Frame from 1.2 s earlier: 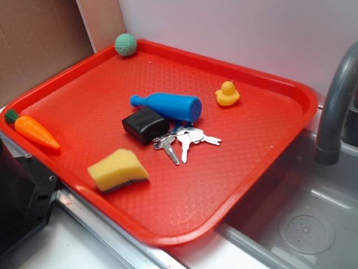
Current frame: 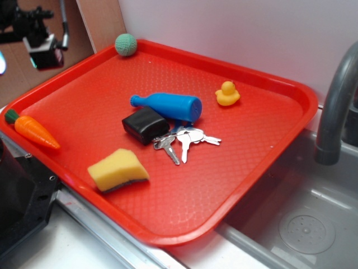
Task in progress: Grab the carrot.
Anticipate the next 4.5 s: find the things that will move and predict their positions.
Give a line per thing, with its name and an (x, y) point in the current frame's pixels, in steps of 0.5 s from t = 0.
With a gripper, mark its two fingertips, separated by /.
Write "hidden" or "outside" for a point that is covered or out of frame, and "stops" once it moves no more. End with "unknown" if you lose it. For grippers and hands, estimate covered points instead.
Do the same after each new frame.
orange toy carrot: (32, 129) (34, 129) (35, 129) (52, 139) (68, 134) (74, 131) (76, 132) (77, 135) (74, 138) (69, 138)
black robot gripper: (3, 75)/(38, 69) (9, 101)/(44, 95) (16, 128)/(51, 120) (38, 133)/(63, 128) (47, 93)/(57, 90) (46, 58)/(51, 57) (41, 72)/(52, 72) (53, 115)/(73, 118) (67, 132)/(88, 135) (65, 131)/(83, 134)

